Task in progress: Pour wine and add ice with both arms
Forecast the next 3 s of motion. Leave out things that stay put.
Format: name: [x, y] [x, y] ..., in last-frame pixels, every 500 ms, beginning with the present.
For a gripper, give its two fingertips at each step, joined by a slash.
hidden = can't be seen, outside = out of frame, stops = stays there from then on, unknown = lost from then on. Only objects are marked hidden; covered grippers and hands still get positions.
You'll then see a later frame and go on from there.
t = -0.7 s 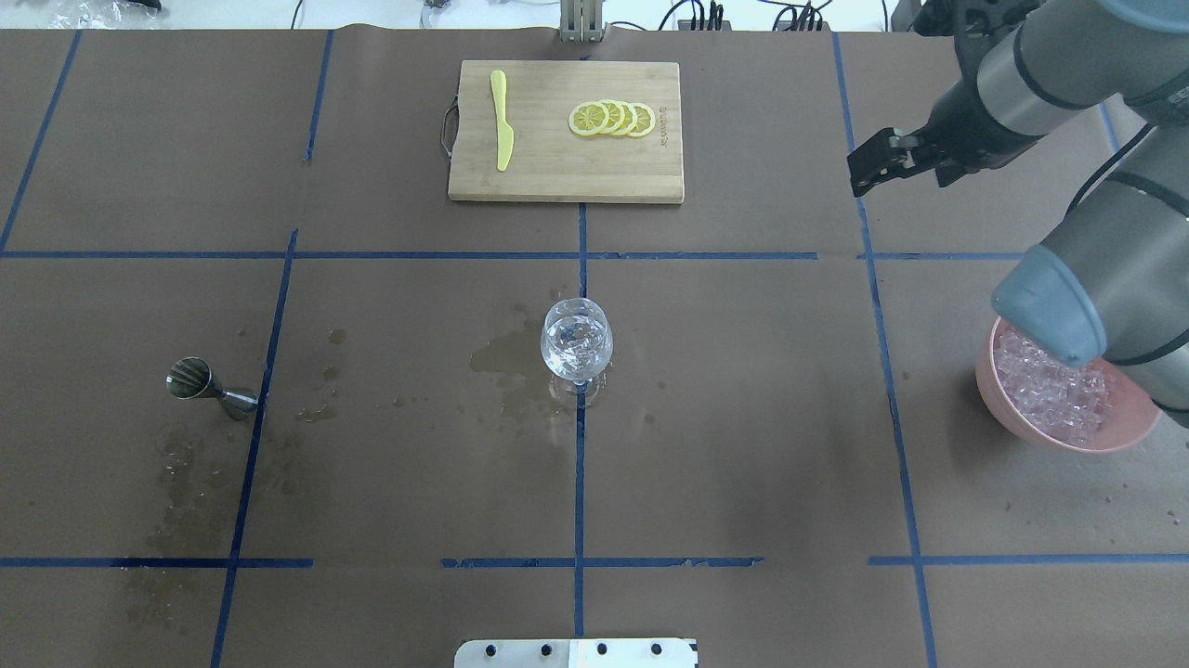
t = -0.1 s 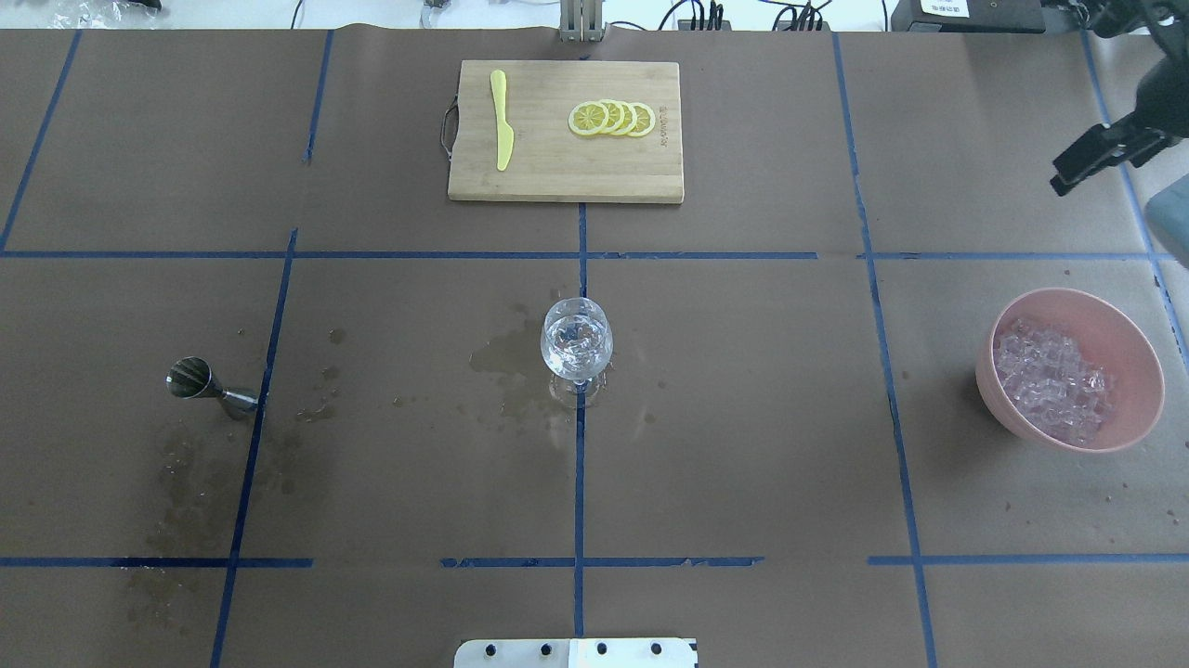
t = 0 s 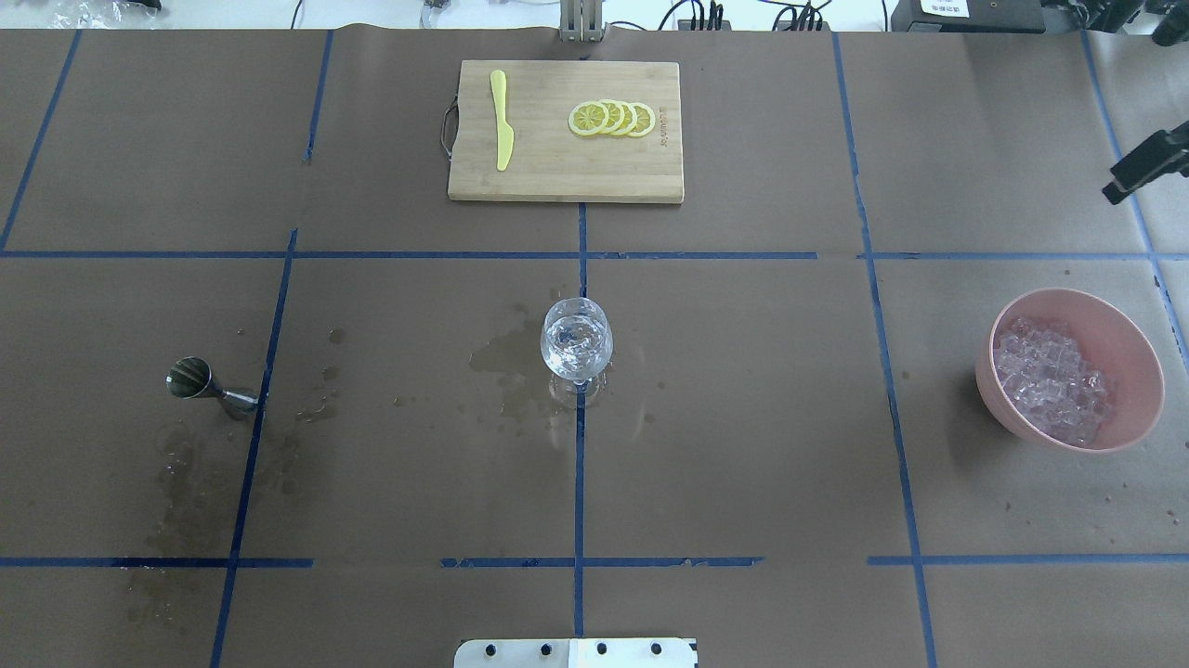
robot's right gripper: [1107, 196]/[1174, 171] outside outside outside outside stops

